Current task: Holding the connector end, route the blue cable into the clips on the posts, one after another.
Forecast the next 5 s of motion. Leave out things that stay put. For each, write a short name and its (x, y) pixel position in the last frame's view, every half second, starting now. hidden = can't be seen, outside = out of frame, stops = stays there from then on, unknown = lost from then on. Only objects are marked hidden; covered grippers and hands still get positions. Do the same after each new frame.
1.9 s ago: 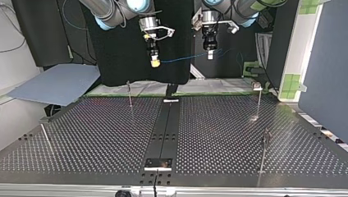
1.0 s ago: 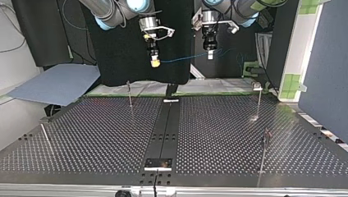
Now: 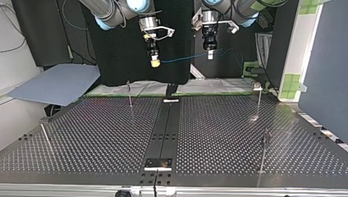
blue cable: (204, 54) (204, 54) (204, 54) (204, 54) (204, 54) (204, 54) (204, 54) (204, 50) (204, 51) (206, 56) (210, 63)
robot's left gripper: (209, 57) (209, 57) (209, 57) (209, 57) (209, 57) (209, 56) (209, 56) (209, 52) (209, 51) (212, 54) (216, 62)
robot's right gripper: (156, 62) (156, 62) (156, 62) (156, 62) (156, 62) (155, 59) (156, 56) (156, 56) (155, 56) (155, 64) (160, 75)

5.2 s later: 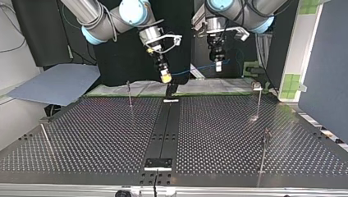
blue cable: (212, 65) (219, 75) (227, 84) (236, 93) (246, 103) (249, 110) (253, 116) (257, 123) (257, 128) (258, 133) (258, 136)
robot's left gripper: (218, 68) (226, 80) (240, 88) (252, 96) (274, 112) (285, 122) (287, 128) (289, 134) (288, 140) (288, 147) (290, 154)
robot's right gripper: (166, 77) (177, 84) (181, 94) (185, 105) (195, 107) (204, 116) (207, 118) (206, 124) (204, 128) (204, 129) (198, 137)

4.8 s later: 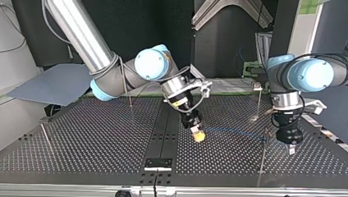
blue cable: (259, 135) (257, 137) (257, 137) (256, 138) (255, 139) (254, 141) stops
robot's left gripper: (291, 151) (288, 156) (289, 156) (289, 151) (286, 138) (267, 113) (273, 116) (277, 115) (277, 119) (273, 120) (270, 119)
robot's right gripper: (200, 133) (194, 141) (191, 142) (187, 143) (185, 143) stops

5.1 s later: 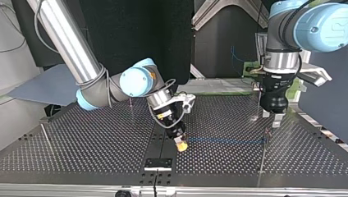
robot's left gripper: (271, 119) (273, 118) (258, 117) (243, 128) (239, 132) (237, 143) (234, 144) (235, 146) (237, 147) (237, 145) (222, 136)
robot's right gripper: (183, 142) (182, 142) (179, 143) (182, 142) (182, 142) (183, 143) (181, 144) (181, 144) (181, 143) (180, 142) (175, 133)

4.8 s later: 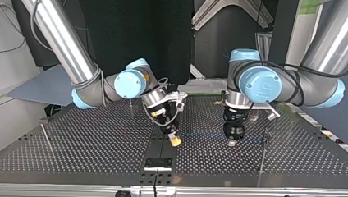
blue cable: (251, 139) (250, 136) (250, 131) (248, 131) (246, 130) (245, 128) (244, 126) (242, 125) (240, 126) (238, 126) (234, 124)
robot's left gripper: (230, 142) (217, 131) (208, 117) (204, 113) (198, 99) (190, 95) (184, 86) (179, 80) (174, 74) (169, 72) (162, 69)
robot's right gripper: (177, 137) (172, 129) (168, 119) (165, 106) (162, 101) (159, 91) (153, 86) (149, 77) (143, 75) (137, 69) (127, 69)

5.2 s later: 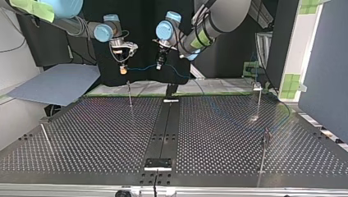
blue cable: (233, 124) (230, 126) (228, 122) (226, 123) (224, 120) (222, 119) (220, 118) (218, 117) stops
robot's left gripper: (158, 67) (150, 73) (147, 71) (144, 74) (142, 77) (143, 78) (142, 79) (141, 80) (138, 81) stops
robot's right gripper: (124, 69) (123, 68) (118, 68) (116, 70) (113, 72) (109, 75) (107, 76) (104, 78) (103, 78) (104, 78) (106, 80)

